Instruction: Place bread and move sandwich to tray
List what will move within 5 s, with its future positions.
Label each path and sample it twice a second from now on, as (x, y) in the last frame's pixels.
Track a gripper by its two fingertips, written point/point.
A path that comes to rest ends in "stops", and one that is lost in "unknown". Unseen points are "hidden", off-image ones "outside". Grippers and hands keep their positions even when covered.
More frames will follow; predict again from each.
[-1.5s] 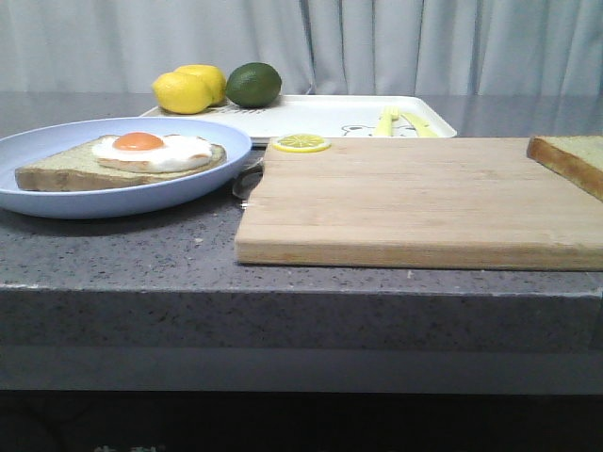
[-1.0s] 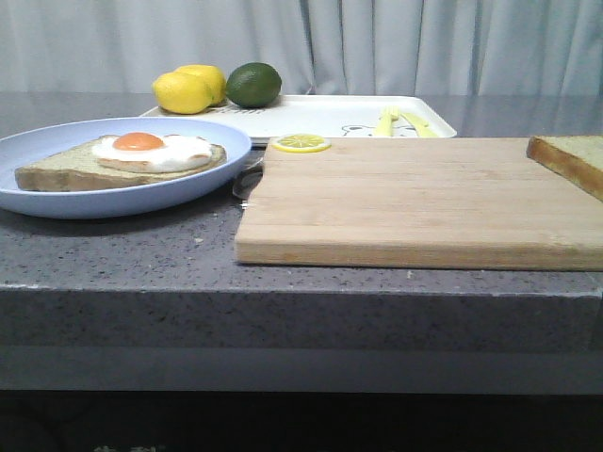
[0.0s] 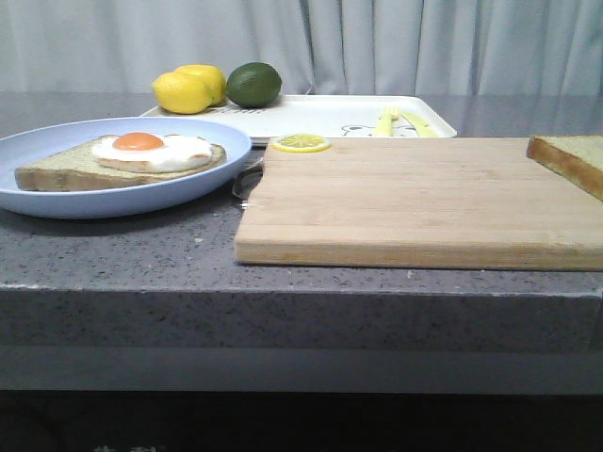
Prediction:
plain bread slice: (595, 164) (595, 164) (595, 164) (595, 164) (595, 164) (595, 164) (595, 164) (572, 111) (384, 32) (172, 39) (144, 85)
robot's right gripper: outside outside outside outside outside outside outside outside outside (189, 35)/(199, 52) (174, 92)/(184, 109)

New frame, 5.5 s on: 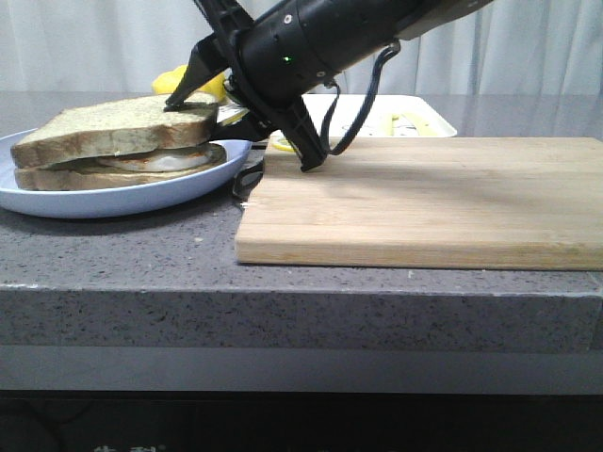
plain bread slice: (117, 129) (116, 127) (115, 124) (115, 123) (115, 123) (115, 123) (115, 123) (110, 124) (103, 124) (104, 114) (153, 31)
light blue plate: (111, 168) (111, 168) (111, 168) (111, 168) (111, 168) (111, 168) (111, 168) (107, 168) (101, 169) (96, 154) (143, 69)
bread slice with egg topping: (121, 167) (121, 167) (121, 167) (121, 167) (121, 167) (121, 167) (121, 167) (116, 167) (109, 168) (102, 157) (150, 70)
fried egg: (152, 153) (152, 153) (152, 153) (152, 153) (152, 153) (152, 153) (152, 153) (147, 153) (140, 154) (131, 153) (178, 66)
robot's left gripper: outside outside outside outside outside outside outside outside/(10, 183) outside outside (30, 24)/(33, 23)
robot's right gripper: (190, 103)/(212, 135) (235, 8)/(264, 51) outside outside outside outside stops

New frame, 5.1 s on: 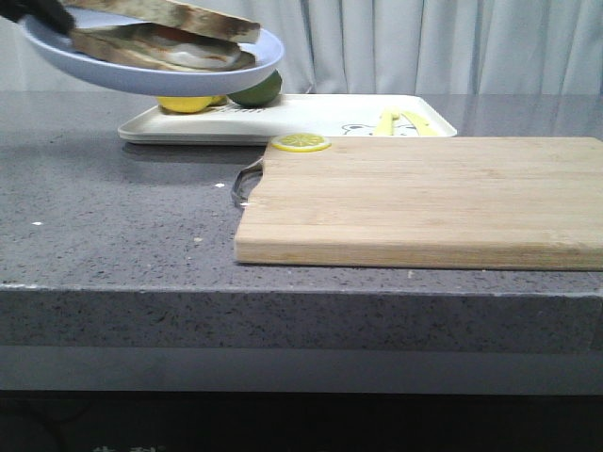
plain bread slice: (164, 14) (244, 61) (260, 69) (275, 77) (291, 85) stops
light blue plate: (153, 51) (236, 90) (253, 97) (270, 104) (286, 111) stops
bread slice with egg topping: (160, 52) (241, 92) (258, 98) (273, 103) (289, 108) stops
fried egg: (187, 48) (261, 88) (277, 93) (292, 98) (307, 103) stops
robot's left gripper: (63, 28)/(66, 27) (174, 75)/(176, 74) (211, 106)/(213, 105) (213, 102)/(214, 101) (208, 115)/(238, 96) (193, 74)/(203, 67) outside outside outside outside outside

